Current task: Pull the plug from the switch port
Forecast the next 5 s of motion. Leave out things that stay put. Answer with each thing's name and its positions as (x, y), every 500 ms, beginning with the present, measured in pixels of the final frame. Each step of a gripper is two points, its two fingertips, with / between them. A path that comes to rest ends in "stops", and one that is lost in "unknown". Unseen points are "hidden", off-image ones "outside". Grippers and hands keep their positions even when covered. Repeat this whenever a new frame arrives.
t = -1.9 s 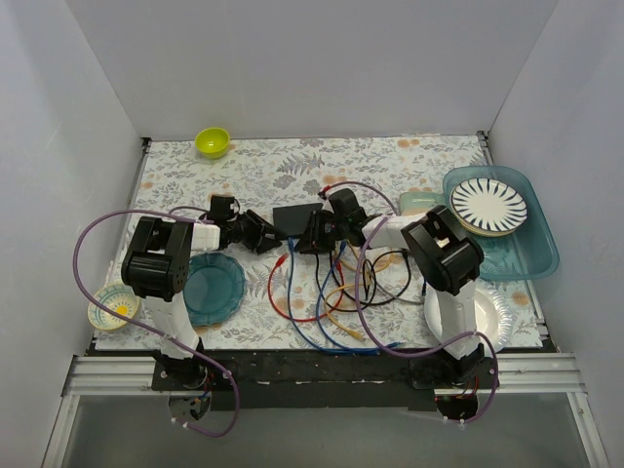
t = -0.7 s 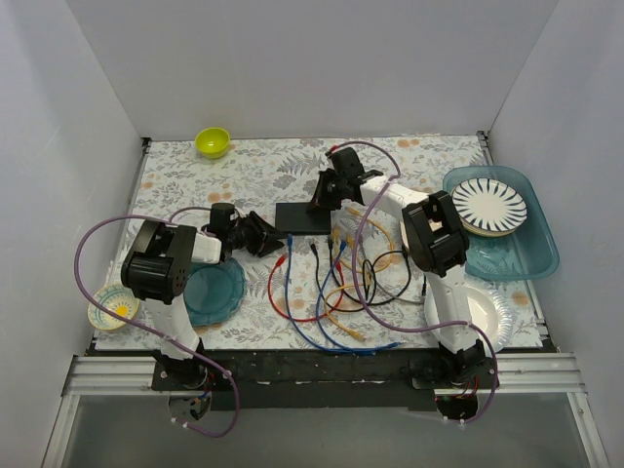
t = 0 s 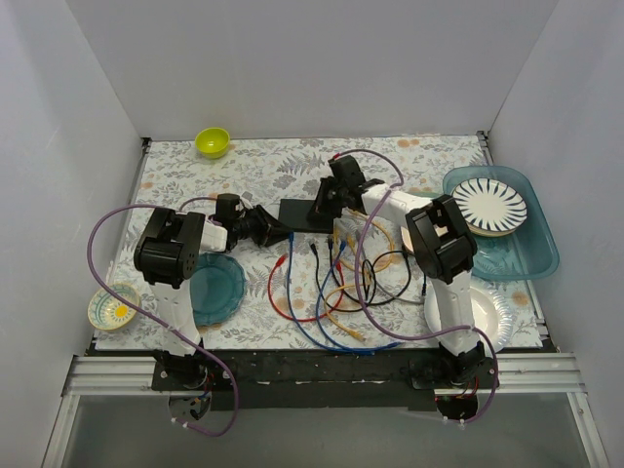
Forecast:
black network switch: (306, 216) (307, 218) (314, 225) (315, 226) (315, 226) (315, 226) (316, 225) stops
robot's right gripper: (309, 215)/(309, 215) (322, 194)/(323, 195) (320, 211)/(321, 211) (306, 218)/(307, 218) (302, 240)/(303, 240) (306, 225)/(307, 225) (307, 222)/(307, 222) (305, 223)/(306, 223) (306, 229)/(307, 229) (310, 246)/(310, 247) (301, 242)/(302, 242)

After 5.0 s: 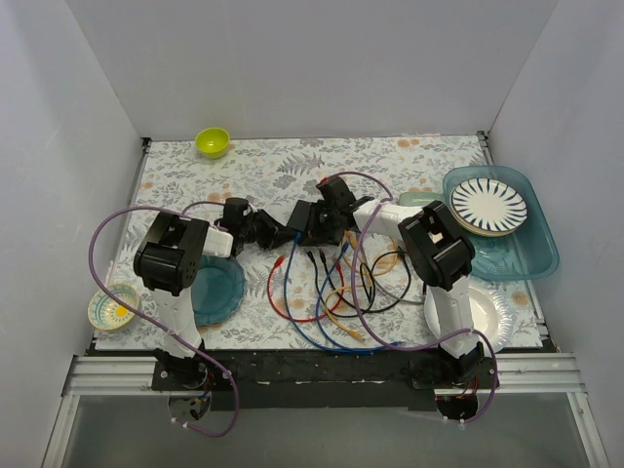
robot's left gripper: (295, 237)/(296, 234) (292, 250)/(293, 248) (288, 240)/(290, 236) (292, 241)/(293, 238) (294, 236)/(296, 231) (279, 225)/(282, 217) (287, 238)/(290, 231) (296, 240)/(300, 233) stops
robot's right gripper: (301, 242)/(302, 242) (307, 236)/(307, 236) (309, 194)/(309, 194) (332, 193)/(332, 193) (325, 209)/(325, 210) (311, 216)/(311, 216) (306, 228)/(306, 229) stops

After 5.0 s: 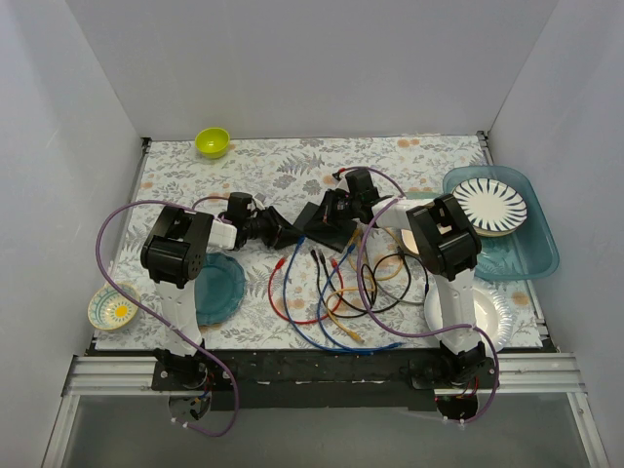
blue network cable: (344, 312) (344, 312) (344, 312) (344, 312) (344, 312) (344, 312) (344, 312) (344, 312) (343, 313) (336, 316) (331, 321)
red network cable: (306, 293) (306, 293) (306, 293) (306, 293) (306, 293) (306, 293) (306, 293) (306, 293) (307, 294) (313, 294) (319, 297)
black network cable: (345, 290) (345, 290) (345, 290) (345, 290) (346, 294) (346, 294) (346, 294) (346, 294) (344, 296) (336, 305) (329, 314)
black network cable: (370, 283) (370, 283) (370, 283) (370, 283) (370, 283) (370, 283) (370, 283) (370, 283) (369, 284) (365, 291) (360, 297)
yellow network cable: (348, 292) (348, 292) (348, 292) (348, 292) (348, 292) (348, 292) (348, 292) (348, 292) (346, 294) (334, 302) (326, 310)
yellow network cable: (376, 252) (376, 252) (376, 252) (376, 252) (376, 252) (376, 252) (376, 252) (376, 252) (375, 254) (371, 267) (362, 279)
grey network cable: (384, 279) (384, 279) (384, 279) (384, 279) (384, 279) (384, 279) (384, 279) (384, 279) (383, 281) (377, 292) (368, 302)
robot's left gripper: (300, 240)/(303, 234) (302, 238)/(303, 236) (302, 238)/(303, 236) (301, 238)/(303, 236) (302, 238)/(304, 235) (300, 242)/(302, 240) (288, 248)/(290, 245) (271, 244)/(278, 234) (259, 259)/(267, 251) (265, 291)/(270, 287) (303, 296)/(305, 295)
robot's right gripper: (305, 229)/(305, 229) (305, 228)/(305, 229) (313, 230)/(313, 230) (311, 233)/(311, 233) (310, 250)/(310, 250) (309, 243)/(309, 243) (319, 233)/(320, 233) (345, 222)/(349, 222) (381, 263)/(385, 263) (376, 277)/(377, 277) (343, 301)/(344, 301)

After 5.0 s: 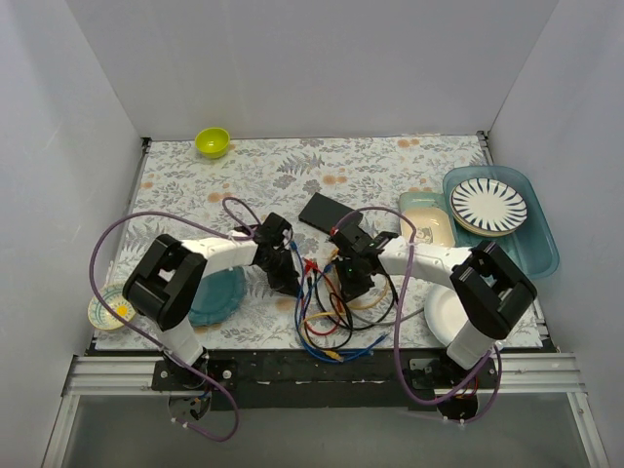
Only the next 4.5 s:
black network switch: (331, 217) (331, 217) (331, 217) (331, 217) (329, 216) (319, 207) (319, 205) (312, 191) (310, 178) (310, 177)
red network cable: (319, 297) (321, 297) (305, 283) stops
robot's left gripper: (301, 296)/(303, 295) (316, 291)/(318, 290) (287, 267)/(293, 264) (271, 229)/(276, 224) (283, 209)/(286, 204) (289, 204)/(291, 199) (269, 213)/(271, 208) (283, 203)/(285, 198) (281, 188)/(282, 184) (266, 169)/(270, 161)
robot's right gripper: (344, 301)/(345, 301) (333, 301)/(333, 301) (332, 262)/(333, 262) (362, 217)/(363, 218) (357, 219)/(357, 219) (346, 197)/(346, 197) (356, 211)/(356, 212) (339, 201)/(340, 201) (338, 187)/(339, 187) (324, 175)/(340, 178)

